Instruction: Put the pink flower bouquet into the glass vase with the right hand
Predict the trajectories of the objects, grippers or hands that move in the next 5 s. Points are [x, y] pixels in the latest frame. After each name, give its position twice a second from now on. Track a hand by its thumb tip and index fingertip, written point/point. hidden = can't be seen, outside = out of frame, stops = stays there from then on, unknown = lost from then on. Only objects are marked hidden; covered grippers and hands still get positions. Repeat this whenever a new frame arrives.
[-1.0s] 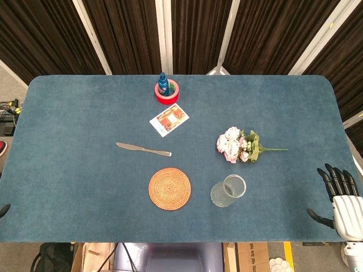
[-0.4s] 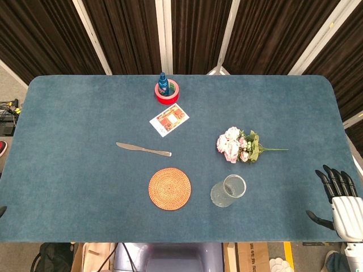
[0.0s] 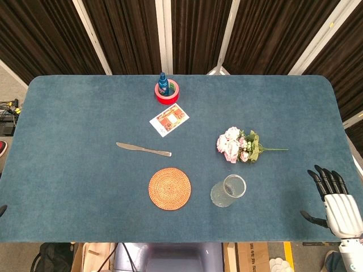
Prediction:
pink flower bouquet: [243, 146] [243, 146] [243, 146] [243, 146] [242, 146] [242, 145] [243, 144] [252, 135] [286, 115] [296, 119] [285, 134]
right robot hand: [301, 211]/[308, 171] [284, 194]/[285, 153] [259, 175]/[258, 138] [247, 166]/[247, 131] [235, 165]/[234, 131] [238, 158]/[237, 129] [240, 154]/[241, 134] [249, 145]/[253, 127] [281, 127]/[283, 114] [291, 133]/[292, 121] [282, 150]/[282, 136]
left robot hand: [6, 206]/[0, 168] [8, 206]/[0, 168] [5, 205]/[0, 168] [4, 205]/[0, 167] [6, 204]/[0, 167] [10, 204]/[0, 167] [10, 203]/[0, 166] [11, 203]/[0, 165] [14, 201]/[0, 164] [12, 200]/[0, 163] [10, 200]/[0, 163]

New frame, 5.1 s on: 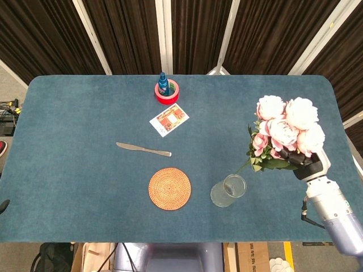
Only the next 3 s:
pink flower bouquet: [282, 136] [277, 149] [275, 162] [261, 174] [244, 175] [239, 174] [240, 175]
right robot hand: [279, 152]/[279, 139] [274, 165]/[273, 152] [275, 176]/[271, 164] [262, 191]/[257, 177] [244, 198]/[247, 171] [257, 206]/[255, 166] [289, 208]/[288, 168]

